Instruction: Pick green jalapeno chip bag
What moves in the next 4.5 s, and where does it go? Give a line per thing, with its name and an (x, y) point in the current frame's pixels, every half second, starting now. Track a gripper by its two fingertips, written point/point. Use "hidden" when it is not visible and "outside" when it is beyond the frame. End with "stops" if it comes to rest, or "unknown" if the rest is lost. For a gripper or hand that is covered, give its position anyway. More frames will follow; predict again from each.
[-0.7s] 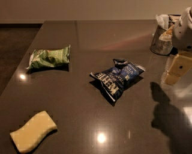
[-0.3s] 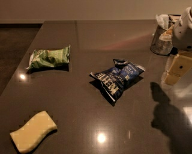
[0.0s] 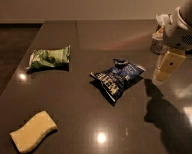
green jalapeno chip bag: (49, 58) (49, 58) (49, 58) (49, 58) (49, 58) (49, 58) (49, 58) (48, 55) (49, 49) (49, 40)
robot gripper: (156, 84)/(153, 36) (131, 79)/(131, 37) (104, 75)/(106, 38) (85, 71)/(88, 37) (73, 70)/(76, 38) (66, 70)/(69, 41) (59, 69)/(62, 45) (59, 63)/(60, 56) (60, 56)/(61, 51) (63, 45)/(64, 41)

